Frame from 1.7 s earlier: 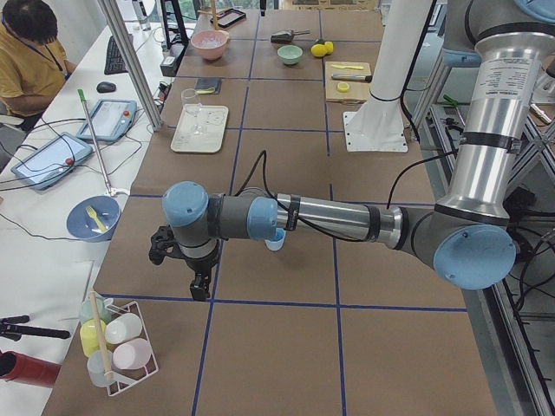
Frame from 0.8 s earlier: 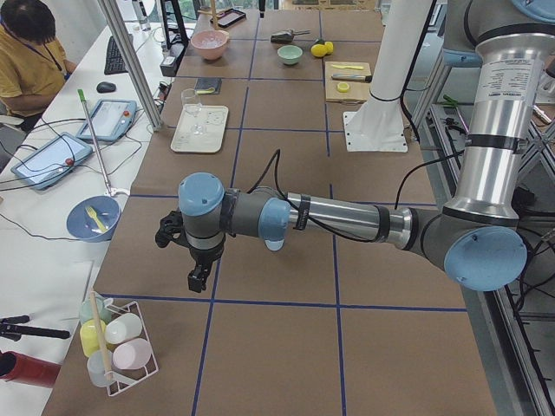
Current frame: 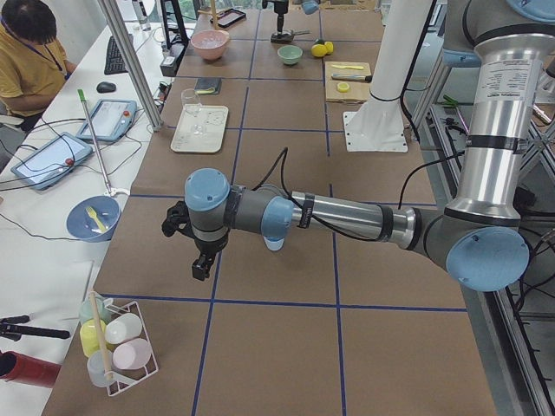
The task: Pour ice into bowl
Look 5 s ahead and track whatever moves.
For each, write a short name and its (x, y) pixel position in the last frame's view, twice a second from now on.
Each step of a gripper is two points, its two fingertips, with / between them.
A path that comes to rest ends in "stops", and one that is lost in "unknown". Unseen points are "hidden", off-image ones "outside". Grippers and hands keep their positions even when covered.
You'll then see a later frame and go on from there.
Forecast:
green bowl: (290, 55) (290, 55) (290, 55) (290, 55) (286, 69) (281, 93) (276, 117) (273, 131) (274, 135) (274, 138) (274, 140)
robot's left gripper: (206, 275)/(221, 247) (204, 273)/(220, 245) (203, 272)/(219, 244) (203, 269)/(220, 242) (204, 262)/(222, 236) (213, 241)/(232, 218) (213, 215)/(235, 197) (230, 213)/(248, 193) (253, 230)/(264, 208) (264, 238)/(269, 215) (273, 243)/(277, 219)
robot's right gripper: (279, 39)/(280, 34) (288, 47)/(288, 41) (290, 51)/(290, 46) (291, 50)/(291, 50) (285, 51)/(285, 50) (274, 78)/(274, 78) (278, 112)/(278, 111) (279, 128)/(279, 127) (279, 132)/(280, 130) (264, 118)/(271, 112) (260, 112)/(269, 104)

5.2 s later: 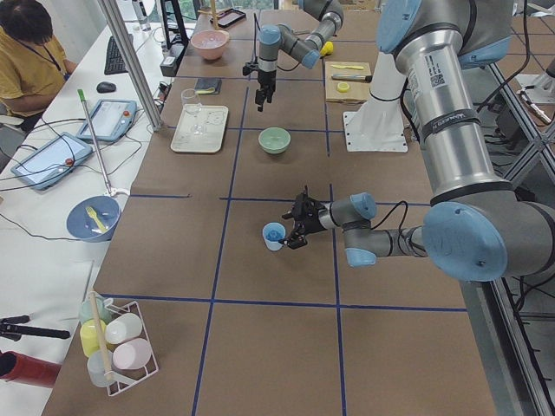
light blue cup: (274, 237) (274, 237) (274, 237) (274, 237) (273, 237) (271, 235) (264, 224) (263, 180) (264, 150) (267, 146) (269, 142)
small ice cube: (274, 236) (274, 236) (274, 236) (273, 236) (272, 236) (270, 234) (264, 225) hidden hidden hidden hidden
robot's left gripper: (279, 241)/(282, 219) (283, 250)/(285, 228) (276, 250)/(277, 229) (273, 250)/(274, 229) (270, 254)/(270, 233) (266, 252)/(266, 233) (257, 235)/(258, 222) (251, 180)/(256, 171) (254, 148)/(261, 146) (260, 138)/(267, 145) (259, 133)/(264, 146)
robot's right gripper: (260, 111)/(269, 103) (260, 109)/(267, 101) (258, 97)/(265, 90) (263, 84)/(268, 78) (263, 84)/(268, 77) (262, 83)/(268, 77) (263, 82)/(268, 76) (264, 73)/(270, 67) (264, 66)/(269, 60) (263, 60)/(269, 53) (262, 59)/(268, 52)

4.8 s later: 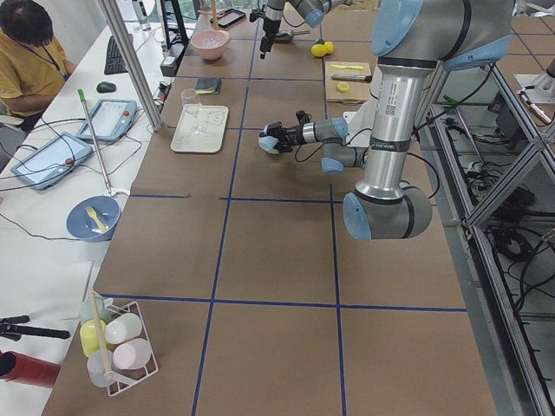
light blue cup: (269, 143) (268, 140) (267, 136) (268, 136) (268, 141) (270, 147) (270, 163) (269, 191) (268, 219) (268, 232) (268, 232)
robot's left gripper: (260, 136)/(266, 147) (258, 130)/(263, 144) (259, 128)/(262, 144) (259, 126)/(262, 141) (258, 129)/(261, 143) (259, 143)/(265, 150) (261, 169)/(268, 167) (262, 208)/(265, 198) (263, 239)/(263, 225) (261, 247)/(259, 232) (261, 247)/(260, 232)
robot's right gripper: (262, 59)/(268, 52) (262, 59)/(267, 52) (259, 57)/(265, 50) (258, 56)/(265, 49) (257, 54)/(264, 48) (257, 53)/(263, 47) (257, 52)/(263, 46) (257, 51)/(263, 45) (255, 42)/(260, 35) stops

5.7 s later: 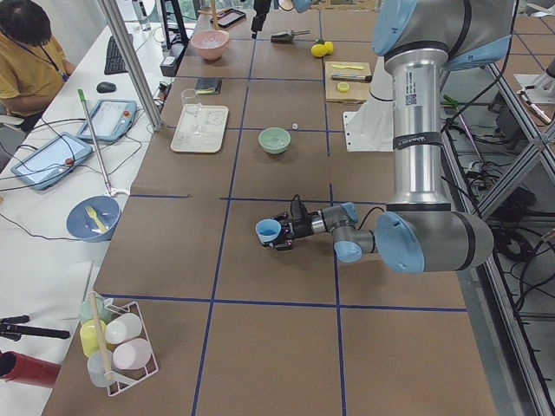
robot's left gripper: (262, 244)/(261, 230) (265, 246)/(264, 230) (272, 242)/(272, 223) (285, 244)/(290, 226) (279, 244)/(293, 230) (264, 257)/(282, 243) (233, 263)/(251, 245) (223, 258)/(239, 237) stops
robot's right gripper: (254, 39)/(260, 31) (254, 38)/(260, 30) (254, 36)/(260, 29) (255, 35)/(261, 28) (257, 35)/(262, 28) (259, 49)/(265, 42) (261, 77)/(269, 70) (262, 110)/(271, 103) (272, 127)/(280, 119) (278, 135)/(285, 126) (279, 132)/(280, 131)

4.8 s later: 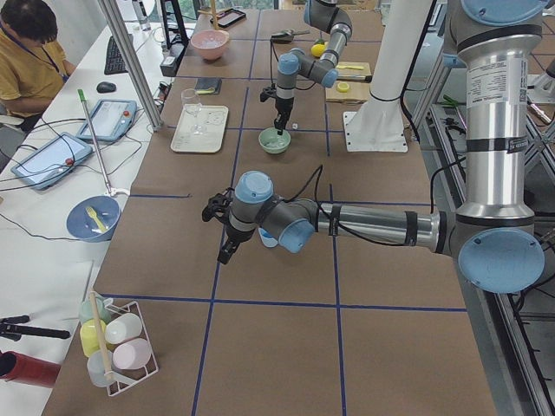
green bowl: (274, 140) (275, 110) (275, 81) (276, 58) (276, 60) stops
robot's right gripper: (279, 135)/(283, 131) (275, 114)/(276, 114) (277, 77)/(277, 77) (280, 50)/(280, 50) (280, 51)/(280, 51) (279, 57)/(279, 57) (280, 58)/(280, 58) (280, 58)/(281, 58) (281, 57)/(281, 57) (282, 55)/(284, 50) (278, 36)/(281, 30)

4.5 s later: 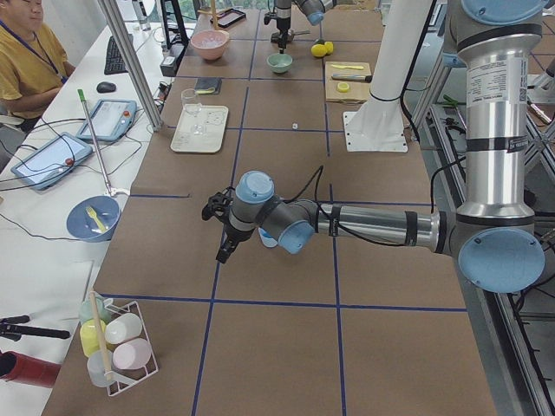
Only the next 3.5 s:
robot's left gripper: (223, 260)/(239, 239) (225, 265)/(240, 243) (236, 272)/(246, 245) (239, 282)/(248, 253) (254, 298)/(262, 267) (247, 293)/(255, 263) (244, 292)/(253, 263) (238, 289)/(248, 259)
robot's right gripper: (282, 54)/(284, 50) (278, 35)/(281, 29) (277, 16)/(279, 9) stops

